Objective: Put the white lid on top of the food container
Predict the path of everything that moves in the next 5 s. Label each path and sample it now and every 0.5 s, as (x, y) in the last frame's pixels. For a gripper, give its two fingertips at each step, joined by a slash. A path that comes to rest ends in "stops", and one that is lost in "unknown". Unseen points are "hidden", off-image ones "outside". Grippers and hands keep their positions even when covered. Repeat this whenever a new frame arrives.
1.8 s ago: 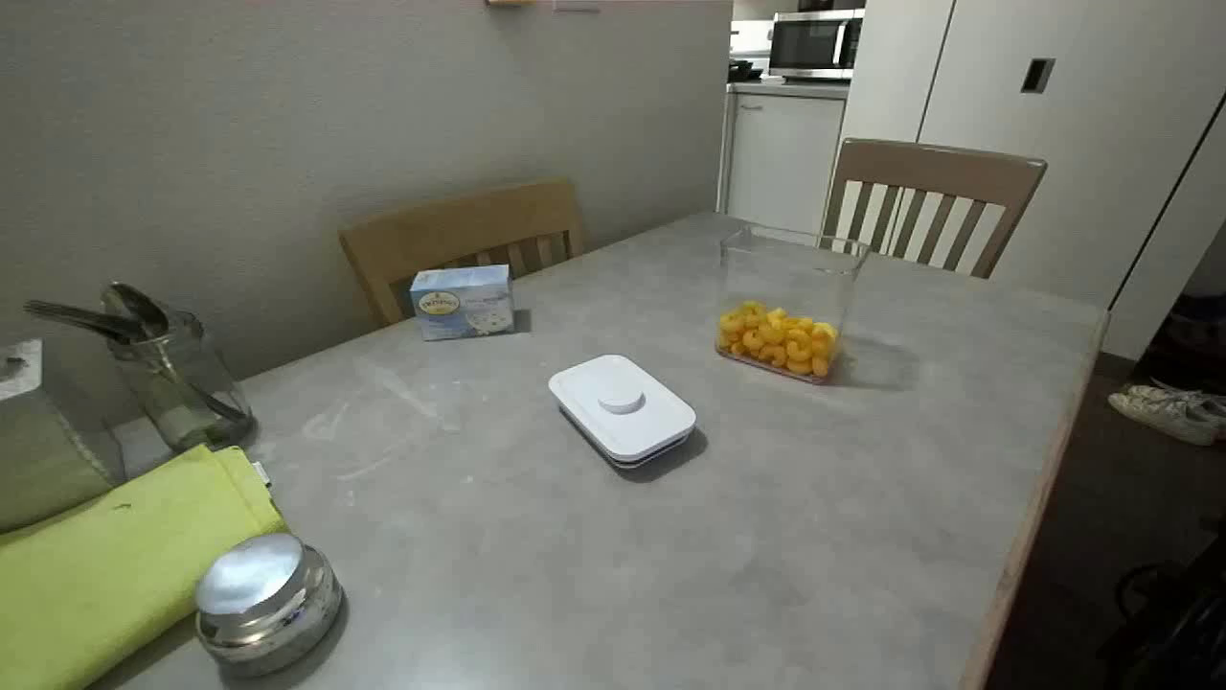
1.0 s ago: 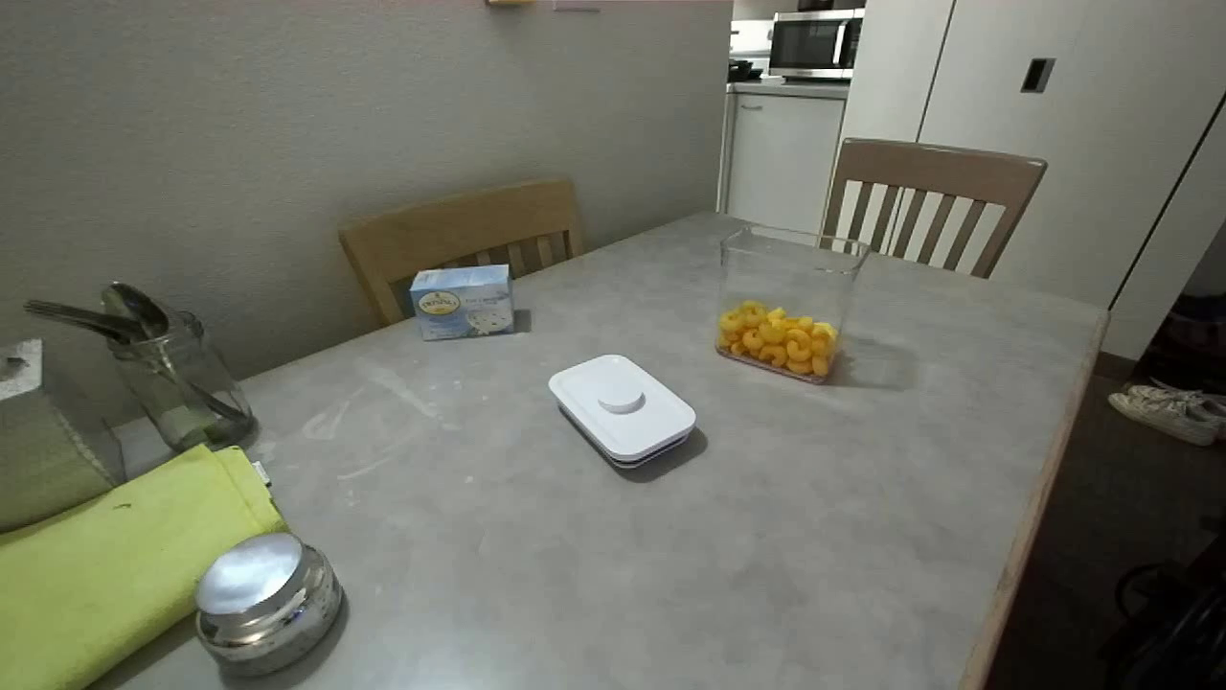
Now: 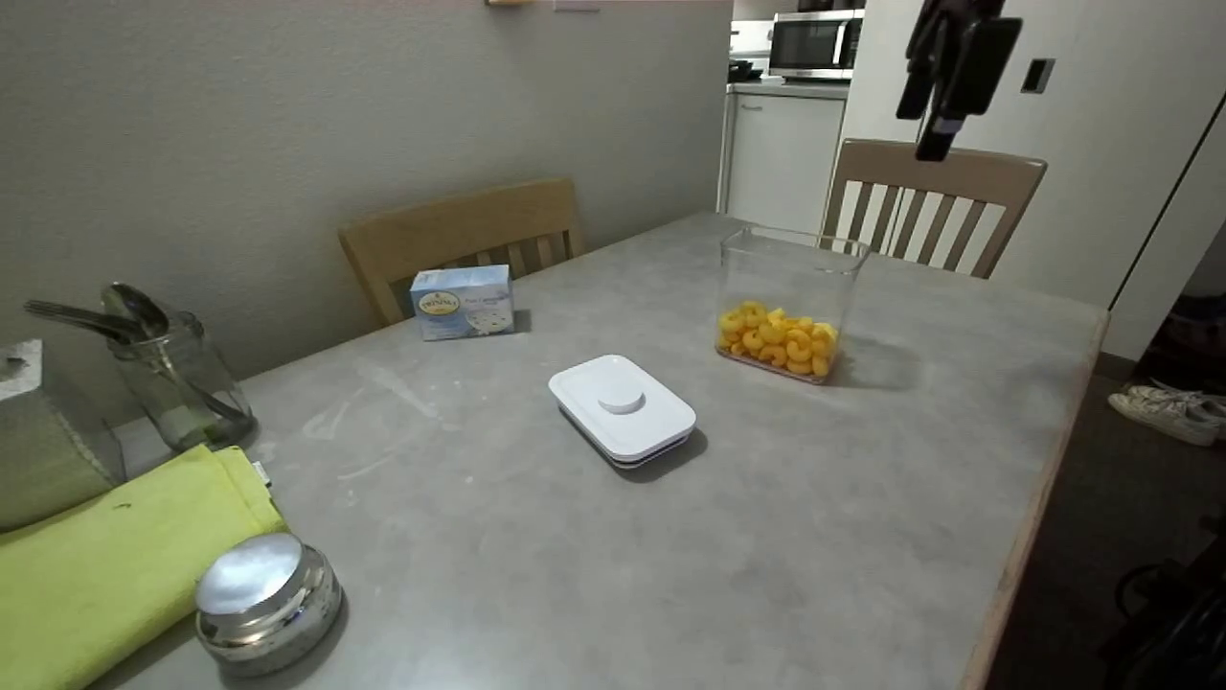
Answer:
gripper: (902, 117)/(924, 156) (764, 147)/(769, 181) (691, 169)/(692, 199) (679, 185)/(674, 215) (632, 256)/(603, 286) (601, 305)/(546, 328) (581, 317)/(519, 335) (600, 346)/(535, 368) (637, 376)/(564, 403) (652, 377)/(587, 407) (629, 376)/(579, 408)

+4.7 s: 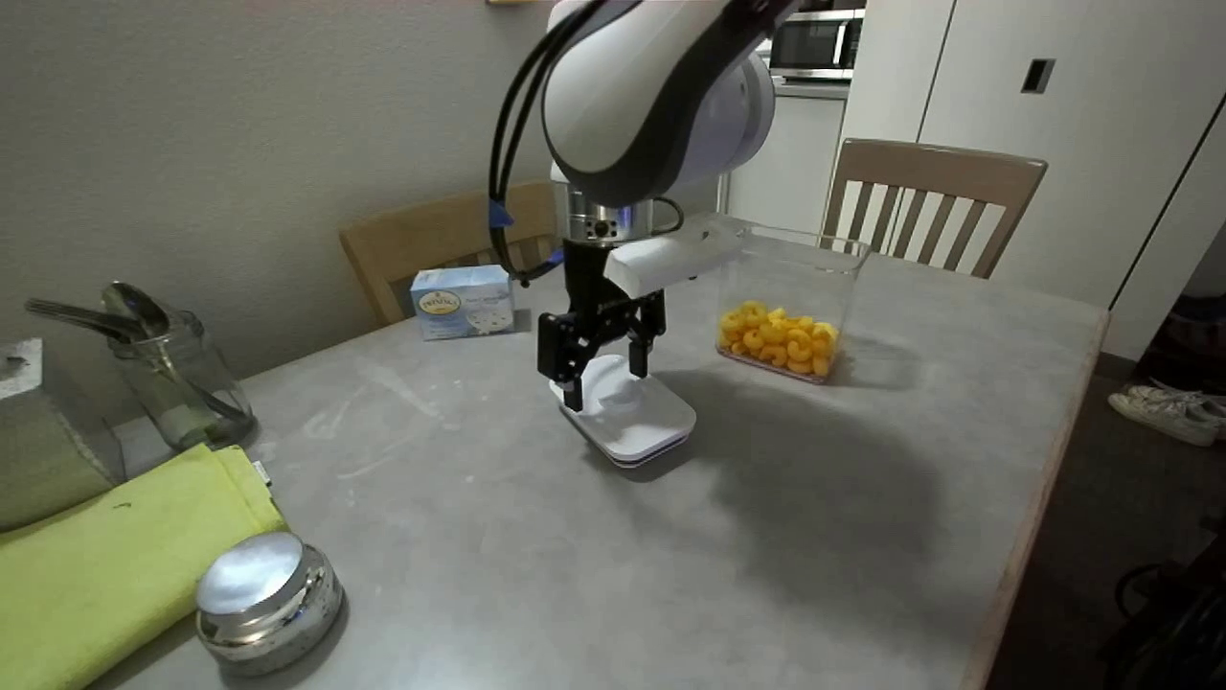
gripper: (635, 374)/(577, 406) (633, 378)/(583, 412) (645, 368)/(584, 396) (653, 365)/(573, 375) (674, 382)/(594, 389) (690, 377)/(615, 386) (674, 357)/(601, 367) (639, 363)/(569, 375) (615, 366)/(544, 379) (616, 368)/(543, 380) (626, 383)/(550, 395)

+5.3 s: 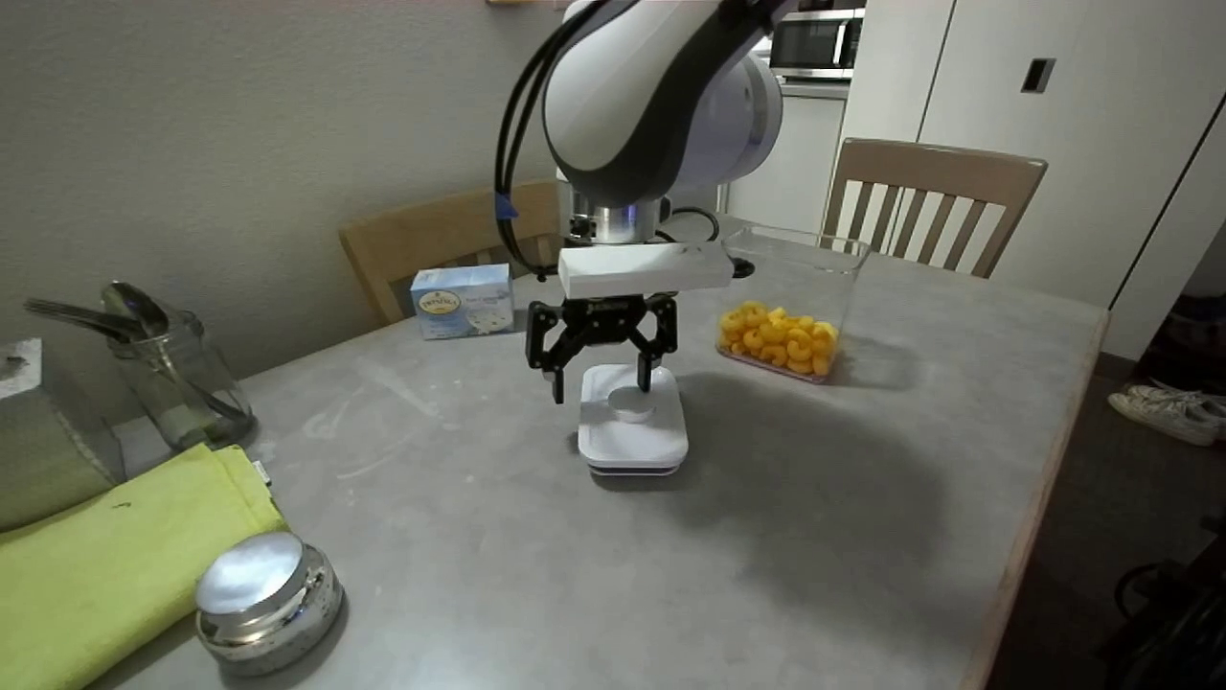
gripper: (639, 387)/(562, 398) (653, 383)/(573, 395) (660, 382)/(578, 394) (667, 387)/(597, 413) (669, 363)/(631, 397) (630, 355)/(621, 390) (621, 364)/(625, 398) (637, 386)/(644, 423) (648, 380)/(657, 419) (640, 371)/(648, 410) (628, 369)/(636, 409)

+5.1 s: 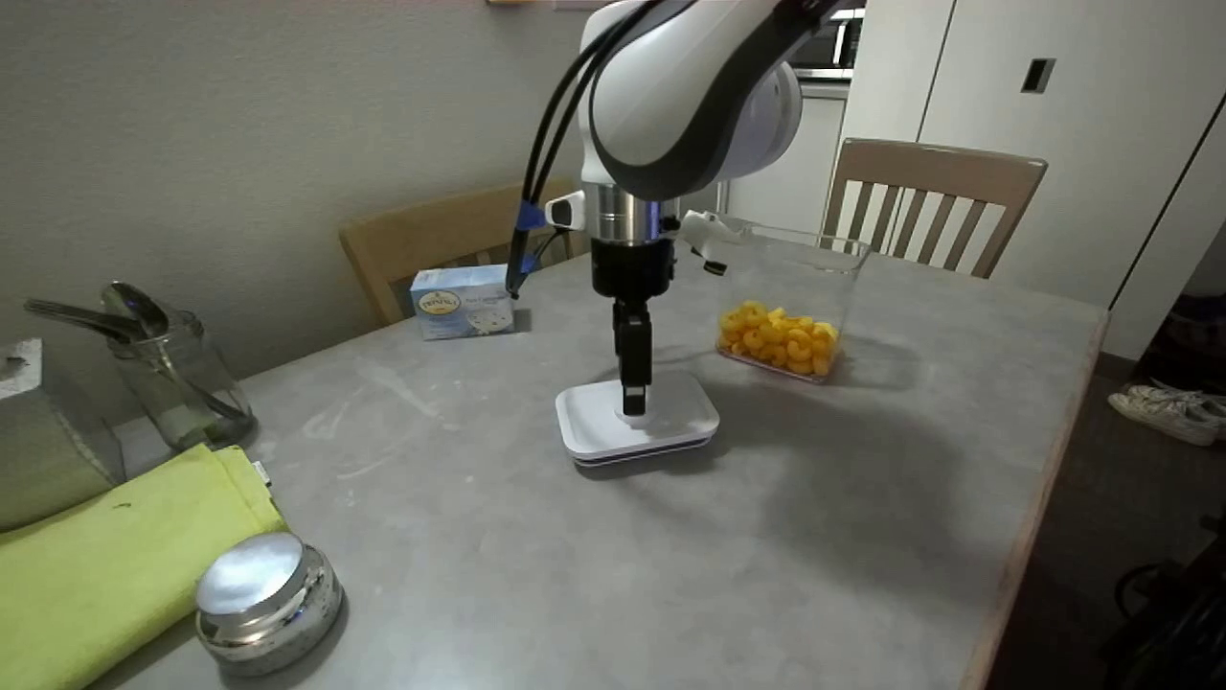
white rectangular lid: (638, 420) (638, 420) (634, 422) (633, 422) (633, 420) (634, 420) (634, 420) (634, 420) (634, 420) (634, 417) (621, 386)
gripper: (627, 370)/(634, 410) (619, 379)/(627, 419) (615, 386)/(621, 422) (617, 380)/(621, 421) (621, 378)/(624, 420) (620, 374)/(623, 416) (615, 373)/(616, 416) (617, 387)/(616, 422) (616, 394)/(615, 419) (617, 392)/(614, 417) (612, 366)/(603, 389)

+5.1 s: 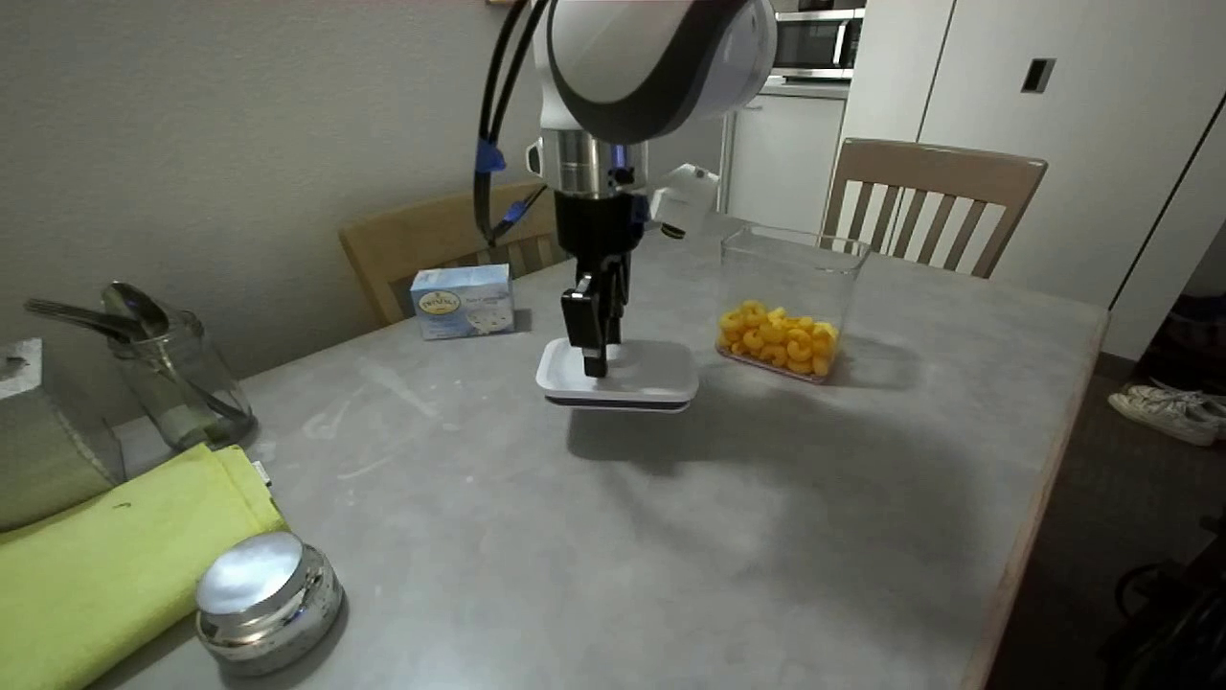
white rectangular lid: (617, 376) (607, 312) (627, 254) (650, 216) (663, 213) (678, 211) (744, 192) (809, 166) (819, 193) (816, 211) (793, 216)
gripper: (608, 351)/(597, 374) (602, 289)/(586, 309) (615, 224)/(599, 241) (647, 183)/(633, 199) (654, 186)/(640, 202) (657, 192)/(644, 208) (731, 166)/(715, 186) (801, 133)/(776, 154) (816, 164)/(785, 183) (818, 182)/(789, 199) (793, 186)/(767, 201)

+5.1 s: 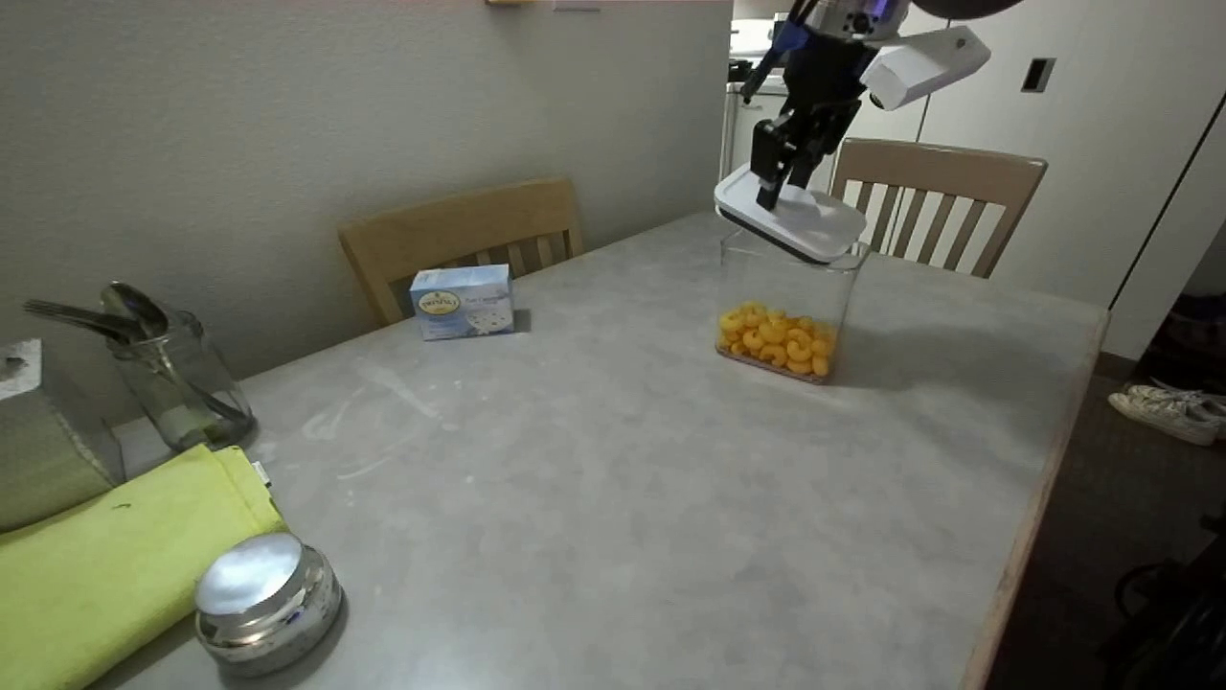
white rectangular lid: (789, 217) (809, 231) (867, 220) (854, 208) (834, 228) (816, 242) (803, 249) (797, 251) (818, 255) (827, 256) (829, 255)
clear food container with yellow snacks: (785, 307) (793, 316) (793, 316) (793, 316) (793, 316) (793, 316) (791, 317) (788, 320) (805, 327) stops
gripper: (791, 189)/(766, 203) (807, 207)/(780, 218) (870, 192)/(838, 205) (854, 180)/(823, 192) (833, 199)/(804, 210) (812, 218)/(784, 228) (804, 221)/(776, 230) (797, 228)/(768, 235) (818, 235)/(789, 243) stops

